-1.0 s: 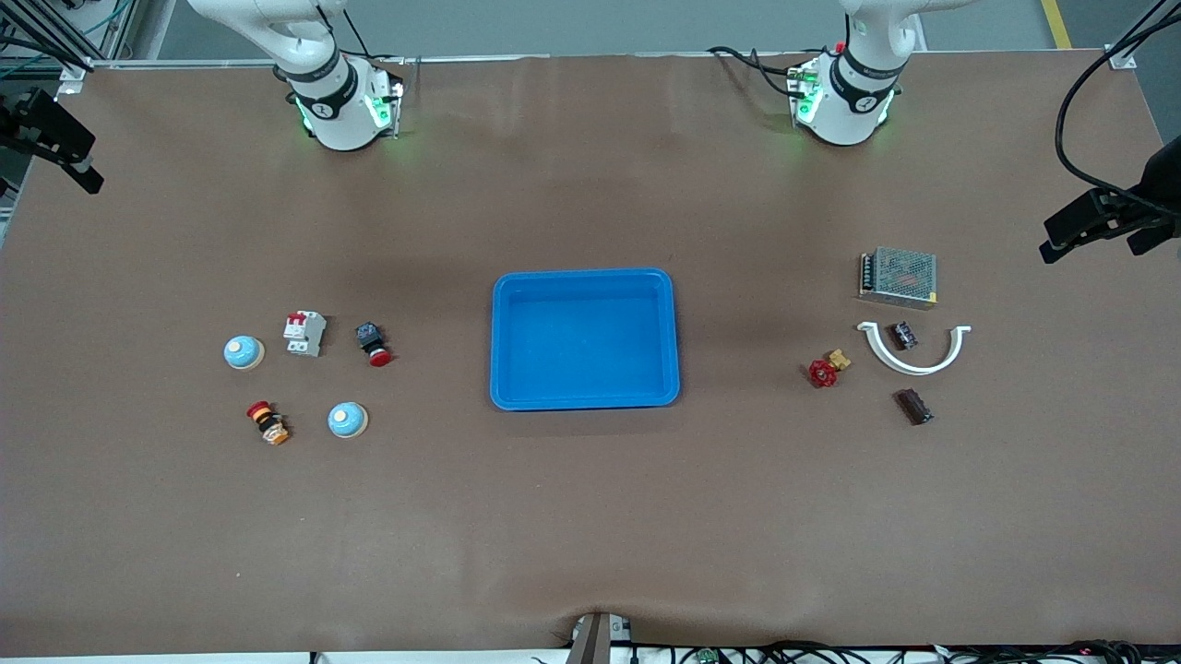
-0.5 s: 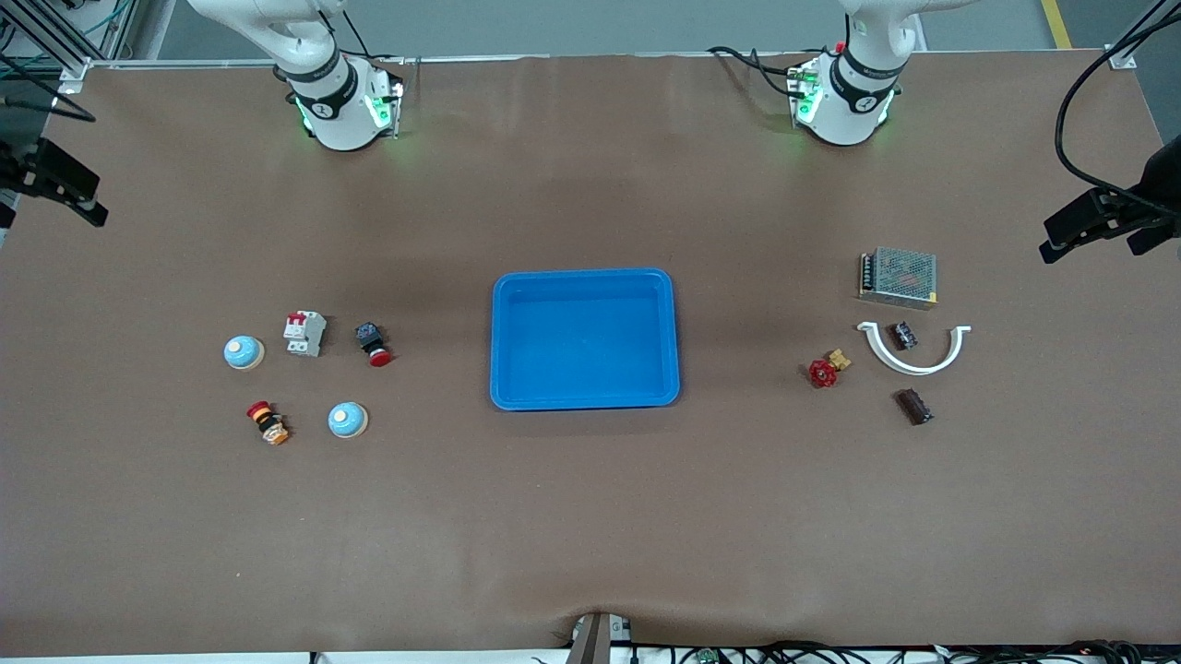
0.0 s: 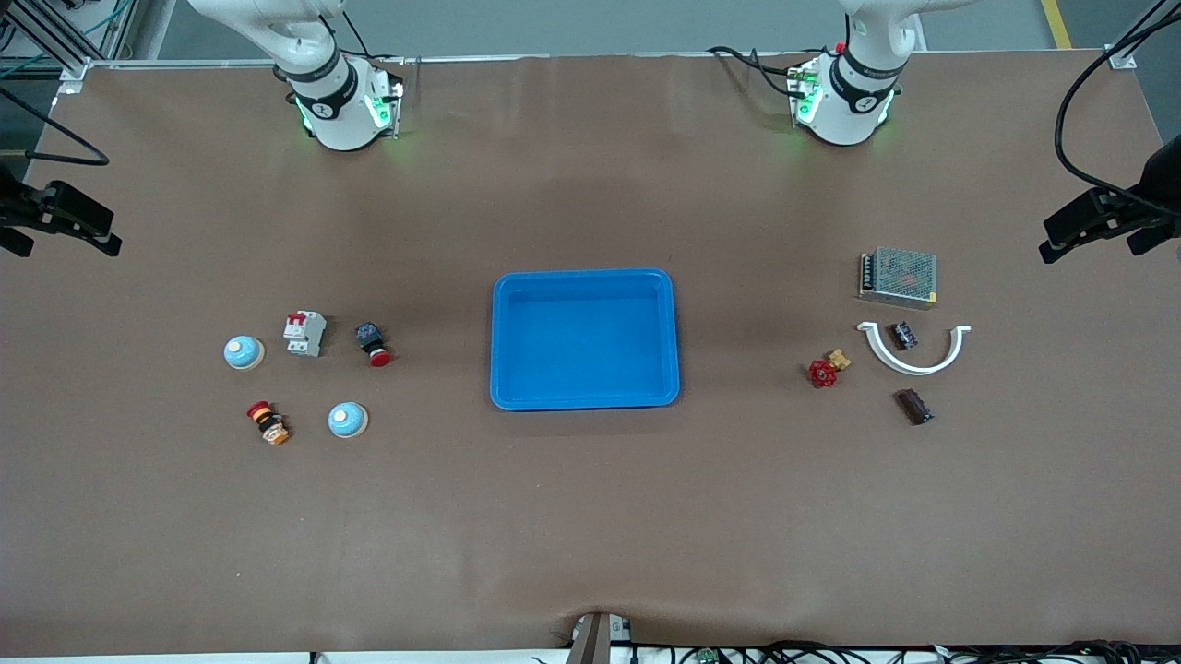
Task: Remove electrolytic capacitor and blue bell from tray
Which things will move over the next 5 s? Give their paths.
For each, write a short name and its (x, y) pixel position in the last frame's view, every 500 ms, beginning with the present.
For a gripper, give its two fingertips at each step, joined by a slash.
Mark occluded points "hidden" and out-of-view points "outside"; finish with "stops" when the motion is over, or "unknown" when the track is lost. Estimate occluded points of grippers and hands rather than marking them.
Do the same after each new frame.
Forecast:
robot's right gripper: (34, 250)/(116, 249) (35, 250)/(117, 250) (58, 267)/(135, 266) (65, 270)/(141, 269) (65, 271)/(142, 270) (72, 275)/(148, 274) stops

